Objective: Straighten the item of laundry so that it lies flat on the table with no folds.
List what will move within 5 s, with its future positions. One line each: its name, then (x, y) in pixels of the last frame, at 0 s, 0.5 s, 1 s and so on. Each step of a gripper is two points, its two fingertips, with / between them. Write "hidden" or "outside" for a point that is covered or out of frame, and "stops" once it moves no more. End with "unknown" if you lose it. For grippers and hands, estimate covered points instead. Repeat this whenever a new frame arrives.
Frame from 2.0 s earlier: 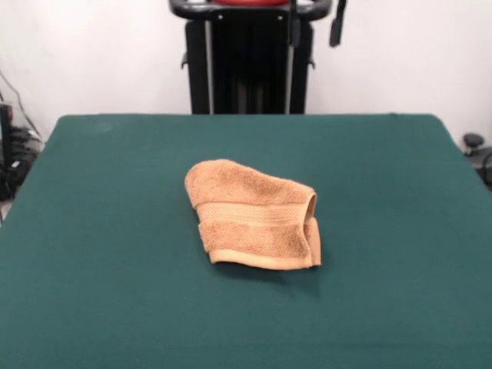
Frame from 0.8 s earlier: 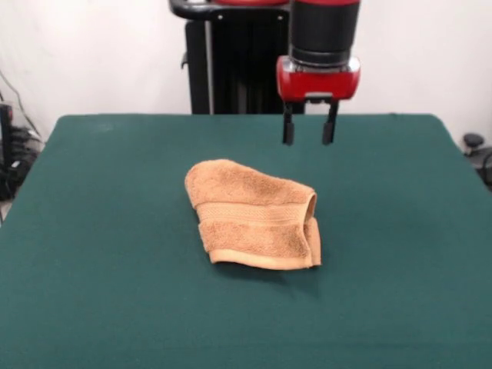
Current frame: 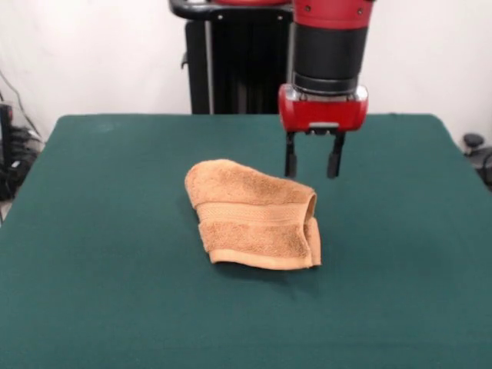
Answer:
orange towel: (253, 217) (254, 218) (254, 221) (255, 223) (254, 224) (254, 224) (263, 207) (290, 170) (305, 166) (311, 163) (321, 146)
robot gripper: (290, 177)/(332, 177) (292, 207)/(334, 207) (285, 228)/(325, 228) (285, 246)/(319, 246) (291, 253)/(306, 252) (291, 254)/(306, 252) (301, 202)/(317, 200) (309, 134)/(328, 131) (311, 114)/(330, 112) (307, 104)/(328, 102) (314, 75)/(334, 72)

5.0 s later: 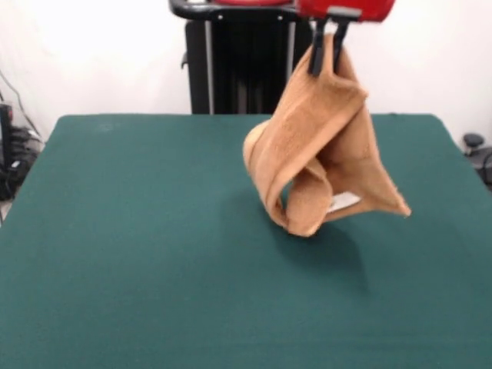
orange towel: (321, 146) (337, 87) (342, 42) (344, 48) (342, 43) (361, 12) (366, 5) (367, 2) (370, 2) hidden hidden

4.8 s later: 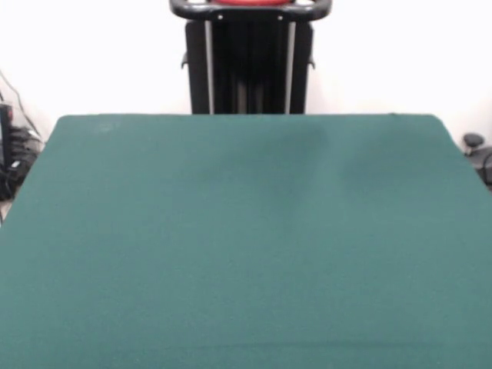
orange towel: hidden hidden hidden hidden (280, 79) (281, 168) stops

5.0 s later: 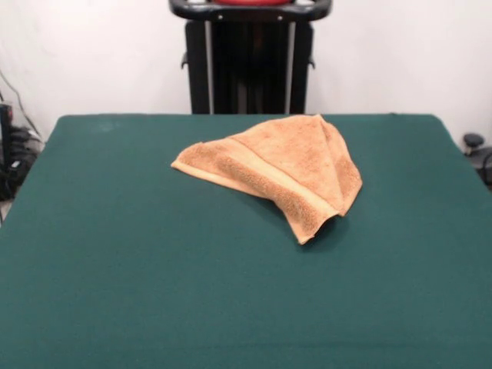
robot gripper: outside outside outside (304, 23)/(343, 27) (311, 23)/(349, 27) (305, 51)/(341, 54) (299, 82)/(331, 84) (301, 89)/(329, 91) (308, 89)/(335, 91) (314, 96)/(341, 98) (314, 101)/(341, 104)

